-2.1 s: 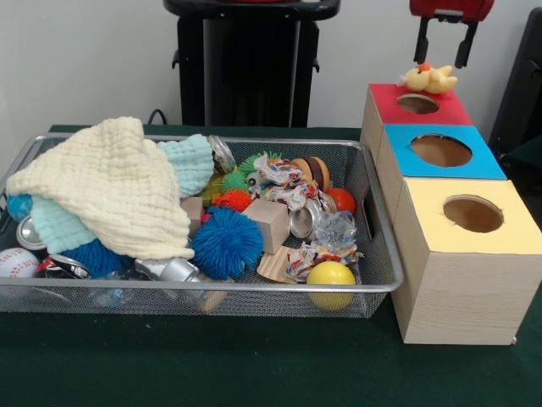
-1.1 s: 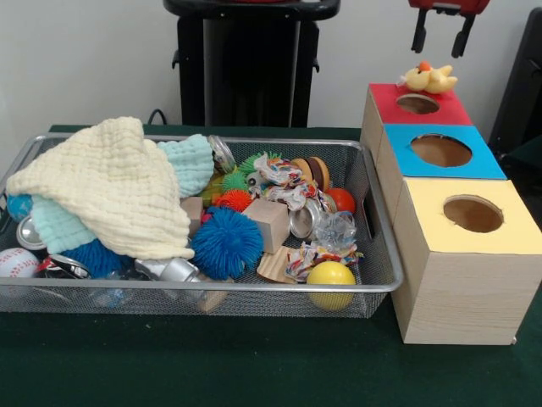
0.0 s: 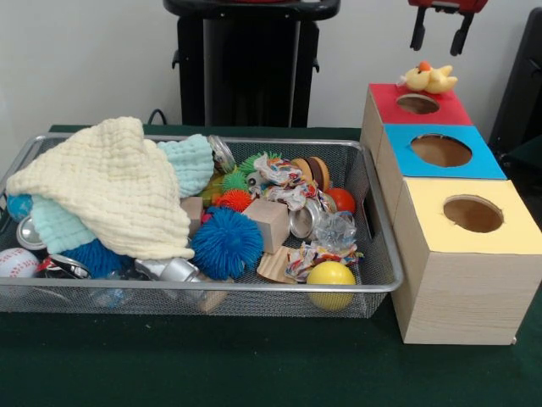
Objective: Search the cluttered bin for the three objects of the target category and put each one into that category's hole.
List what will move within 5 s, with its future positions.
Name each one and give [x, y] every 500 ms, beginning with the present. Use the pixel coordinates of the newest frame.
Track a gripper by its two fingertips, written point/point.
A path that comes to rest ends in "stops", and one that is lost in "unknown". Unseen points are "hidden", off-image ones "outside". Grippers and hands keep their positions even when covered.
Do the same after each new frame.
gripper: [443, 52]/[415, 49] [438, 62]/[410, 58] [433, 70]/[405, 66] [433, 70]/[405, 67] [431, 72]/[403, 69] [430, 75]/[403, 72] [431, 78]/[404, 75] [431, 78]/[404, 74] [431, 78]/[403, 74] [431, 78]/[403, 74] [427, 81]/[400, 78]

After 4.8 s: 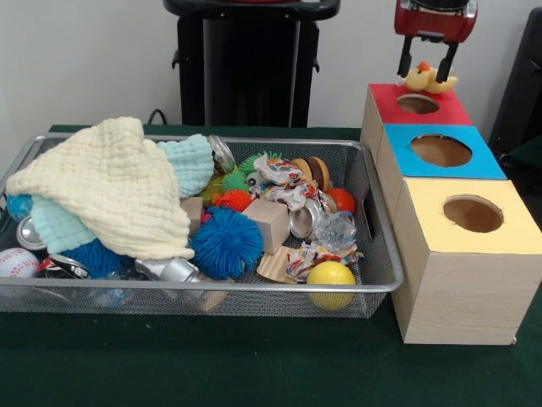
gripper: [429, 79]/[402, 76] [424, 84]/[398, 80] [410, 84]/[408, 83] [409, 84]/[409, 84] [409, 84]/[409, 84] [405, 83]/[405, 83] [401, 84]/[401, 84] [405, 98]/[405, 98] [408, 102]/[408, 102] [411, 103]/[411, 103] [416, 88]/[416, 88]

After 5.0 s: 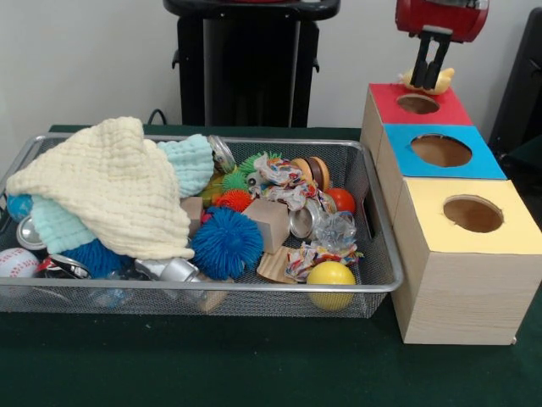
gripper: [416, 88]/[416, 88] [425, 54]/[425, 54] [414, 25]/[414, 25] [413, 13]/[413, 13] outside outside outside [382, 18]/[382, 18] [369, 21]/[369, 21] [371, 15]/[371, 15] [390, 4]/[390, 4]

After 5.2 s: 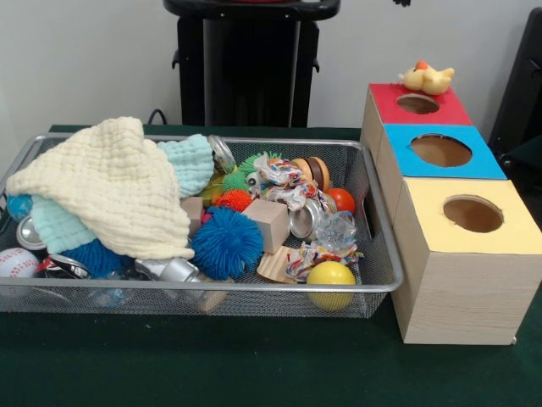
gripper: [394, 3]/[394, 3] [394, 8]/[394, 8] [369, 37]/[369, 37] [367, 27]/[367, 27] [371, 15]/[371, 15] [373, 17]/[373, 17] [379, 24]/[379, 24] [390, 34]/[390, 34] [396, 38]/[396, 38] [397, 39]/[397, 39] [398, 42]/[398, 42]

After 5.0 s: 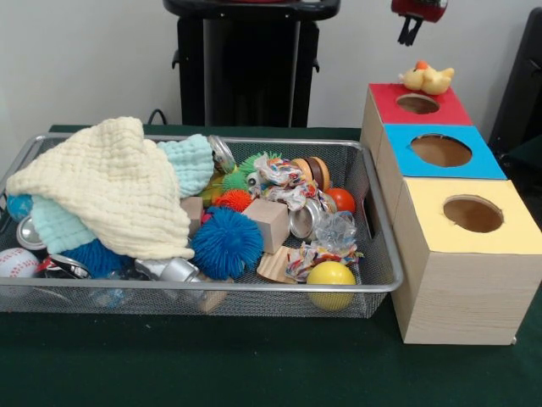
gripper: [398, 42]/[398, 42] [402, 48]/[402, 48] [408, 51]/[408, 51] [411, 48]/[411, 48] [417, 50]/[417, 50] [422, 52]/[422, 52] [420, 52]/[420, 52] [422, 55]/[422, 55] [414, 60]/[414, 60] [412, 68]/[412, 68] [410, 70]/[410, 70]

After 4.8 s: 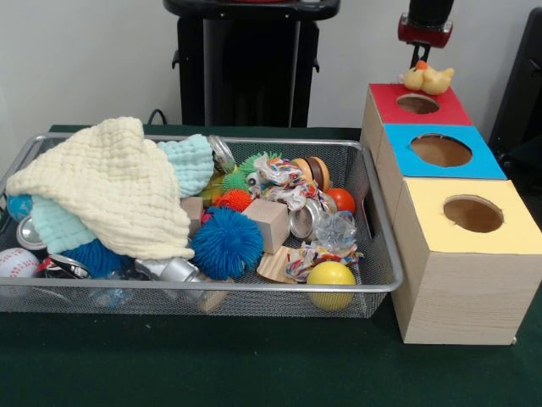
gripper: [410, 69]/[410, 69] [411, 70]/[411, 70] [415, 72]/[415, 72] [420, 74]/[420, 74] [431, 75]/[431, 75] [441, 74]/[441, 74] [434, 68]/[434, 68] [420, 62]/[420, 62] [414, 64]/[414, 64] [418, 68]/[418, 68] [417, 70]/[417, 70]

